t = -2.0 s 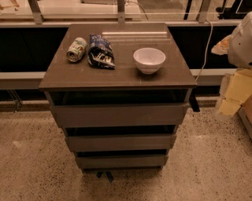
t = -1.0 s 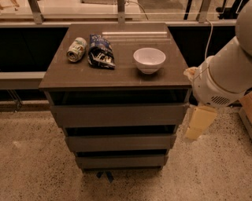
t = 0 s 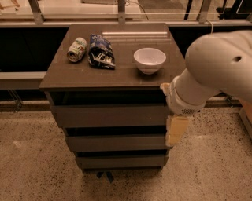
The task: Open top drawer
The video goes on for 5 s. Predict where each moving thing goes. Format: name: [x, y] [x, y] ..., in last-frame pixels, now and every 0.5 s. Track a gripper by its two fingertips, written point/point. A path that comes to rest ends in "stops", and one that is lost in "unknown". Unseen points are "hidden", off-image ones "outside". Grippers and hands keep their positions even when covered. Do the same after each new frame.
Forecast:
gray top drawer: [120, 109] [120, 109] [120, 109] [120, 109] [120, 109] [120, 110] [119, 113] stops
robot gripper: [161, 86]/[169, 145] [156, 96]/[165, 150] [149, 102]/[157, 150] [144, 101]/[151, 142] [141, 101]/[144, 130] [141, 102]/[143, 125] [141, 109]/[145, 129] [143, 112]/[148, 136] [148, 113]/[156, 150] [148, 107]/[162, 158] [146, 108]/[161, 152]

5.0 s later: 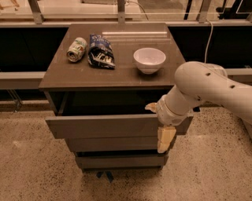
gray top drawer: [119, 115] [119, 115] [119, 115] [119, 115] [119, 120] [119, 124] stops
robot gripper: [146, 108]/[161, 152] [147, 110]/[159, 146] [147, 111]/[157, 140] [148, 113]/[156, 141] [147, 123]/[156, 149] [144, 131]/[155, 155] [140, 128]/[156, 161] [139, 115]/[160, 162] [141, 110]/[159, 156] [143, 111]/[154, 144] [146, 117]/[148, 126]

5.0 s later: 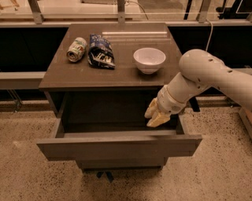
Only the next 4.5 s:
gray top drawer: [119, 126] [119, 126] [119, 126] [119, 126] [119, 126] [119, 126] [119, 126] [119, 127] [119, 130] [119, 132]
robot gripper: [146, 117]/[148, 126] [145, 120]/[146, 124] [141, 121]/[142, 124] [135, 121]/[136, 124] [128, 121]/[129, 124] [123, 123]/[124, 126] [118, 127]/[120, 130] [116, 132]/[118, 135] [116, 136]/[117, 139] [116, 139]/[117, 142]

